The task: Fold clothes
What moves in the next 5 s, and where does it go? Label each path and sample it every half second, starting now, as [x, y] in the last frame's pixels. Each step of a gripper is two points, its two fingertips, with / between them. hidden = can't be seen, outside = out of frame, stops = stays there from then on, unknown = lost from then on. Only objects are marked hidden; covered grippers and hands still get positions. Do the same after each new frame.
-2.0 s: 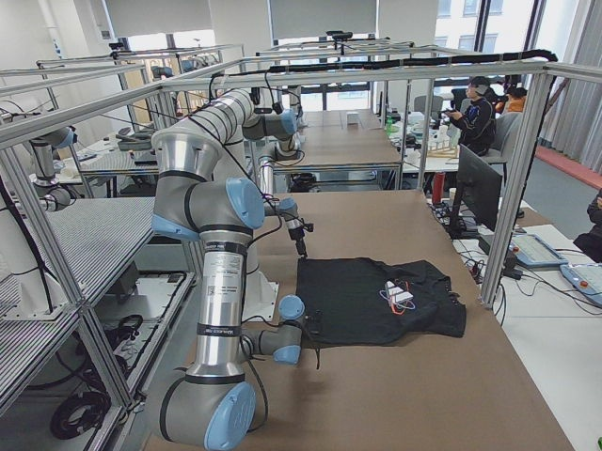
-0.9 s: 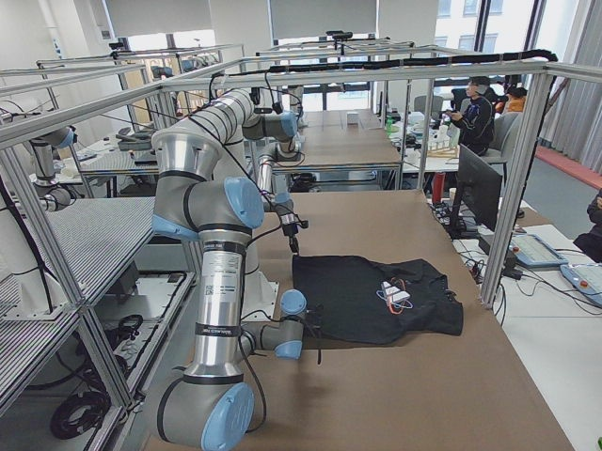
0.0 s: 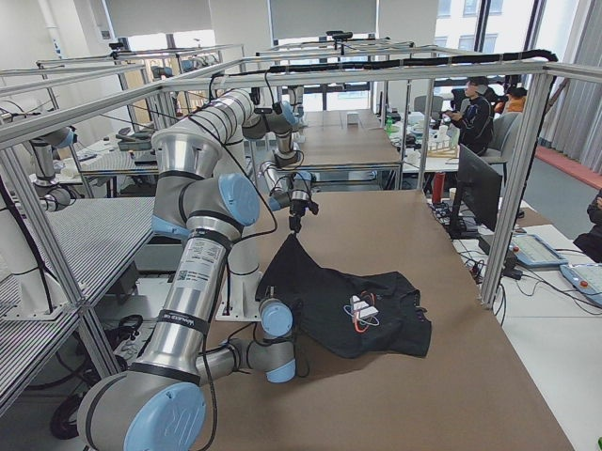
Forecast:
black t-shirt: [342, 306] [347, 309] [354, 310] [366, 310] [376, 310] [378, 311] [379, 312] [380, 313] [381, 317] stops
left gripper: [271, 289]/[274, 288] [291, 298]/[294, 297] [314, 303]/[317, 303] [344, 303]/[347, 303] [371, 305]/[374, 304] [386, 315]/[388, 314] [401, 325]/[403, 323] [413, 336]/[415, 333] [403, 349]/[405, 344] [392, 361]/[394, 353] [377, 365]/[378, 358]
right gripper: [293, 234]/[295, 234] [303, 233]/[306, 233] [319, 232]/[321, 232] [343, 229]/[346, 229] [364, 228]/[367, 227] [372, 233]/[375, 232] [380, 237]/[384, 236] [388, 241]/[392, 239] [395, 236]/[402, 234] [401, 232]/[409, 230] [402, 230]/[411, 228]

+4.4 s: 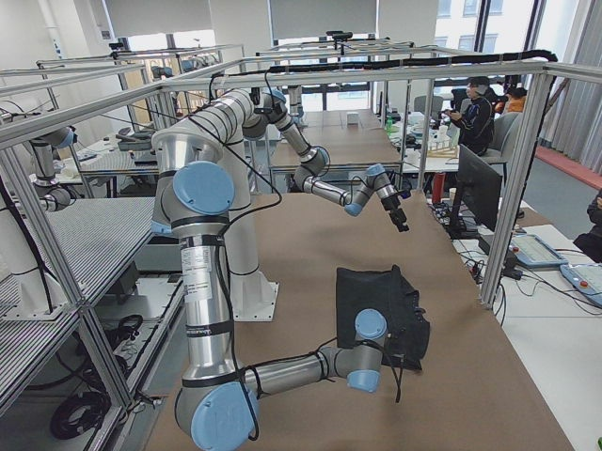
black t-shirt: [381, 319] [381, 319] [381, 319] [381, 319] [381, 319] [370, 317] [359, 315] [349, 313] stops
left gripper: [396, 360]/[398, 352] [380, 364]/[382, 357] [364, 368]/[365, 361] [350, 371]/[351, 364] [344, 366]/[346, 364] [327, 353]/[329, 351] [309, 340]/[311, 338] [296, 329]/[298, 327] [314, 341]/[316, 337] [333, 353]/[335, 346] [341, 358]/[343, 351]
right gripper: [401, 232]/[409, 230] [402, 231]/[410, 229] [403, 229]/[412, 227] [405, 228]/[413, 225] [405, 228]/[414, 225] [405, 229]/[414, 226] [405, 229]/[414, 226] [404, 230]/[413, 227] [393, 233]/[401, 231] [383, 237]/[390, 235] [367, 248]/[373, 246]

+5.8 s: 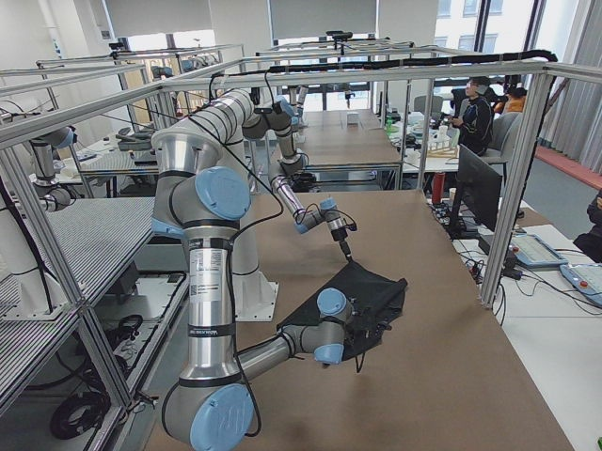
black t-shirt: [345, 313] [347, 308] [349, 304] [352, 299] [363, 300] [375, 301] [384, 302] stops
left gripper: [342, 361]/[344, 358] [343, 357]/[345, 354] [343, 353]/[345, 350] [343, 349]/[345, 346] [339, 340]/[341, 337] [334, 331]/[336, 326] [331, 318]/[334, 313] [333, 300]/[338, 295] [328, 307]/[333, 303] [323, 315]/[328, 310] [321, 318]/[325, 314]
right gripper: [349, 262]/[353, 261] [354, 258]/[357, 257] [359, 254]/[362, 253] [364, 250]/[366, 249] [387, 253]/[391, 251] [413, 256]/[417, 254] [432, 257]/[436, 254] [434, 252]/[438, 249] stops

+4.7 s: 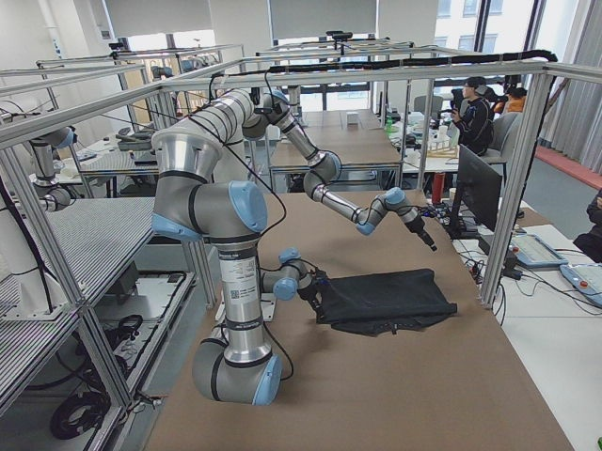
black t-shirt: [384, 302] [384, 302] [384, 302] [384, 302] [385, 302] [385, 302] [385, 302] [384, 302] [384, 302] [381, 304] [369, 311]
left gripper: [321, 319]/[325, 314] [321, 318]/[325, 313] [321, 317]/[325, 313] [322, 317]/[327, 313] [325, 317]/[329, 314] [327, 317]/[330, 315] [329, 317]/[332, 315] [327, 318]/[329, 317] [323, 321]/[326, 319] [318, 326]/[321, 325] [307, 345]/[309, 343]

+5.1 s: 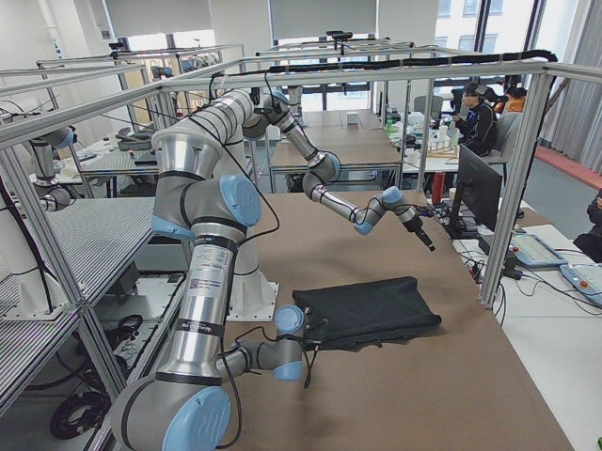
left gripper: [305, 349]/[307, 347] [312, 350]/[315, 345] [331, 344]/[335, 338] [359, 334]/[364, 329] [388, 324]/[393, 320] [400, 323]/[406, 319] [409, 321]/[414, 317] [415, 319]/[420, 316] [419, 322]/[423, 319] [422, 325]/[426, 323] [422, 327]/[425, 324]

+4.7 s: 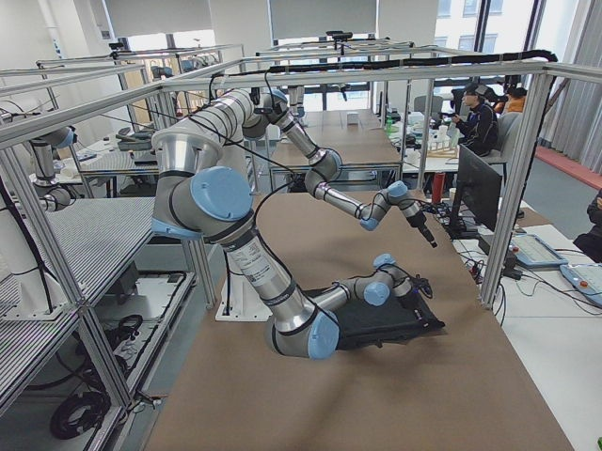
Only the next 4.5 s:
left gripper: [424, 327]/[427, 325] [420, 326]/[423, 324] [416, 326]/[420, 323] [411, 325]/[416, 321] [413, 326]/[418, 322] [416, 326]/[420, 323] [424, 330]/[427, 328] [427, 333]/[432, 330] [420, 334]/[426, 330] [406, 344]/[411, 341]

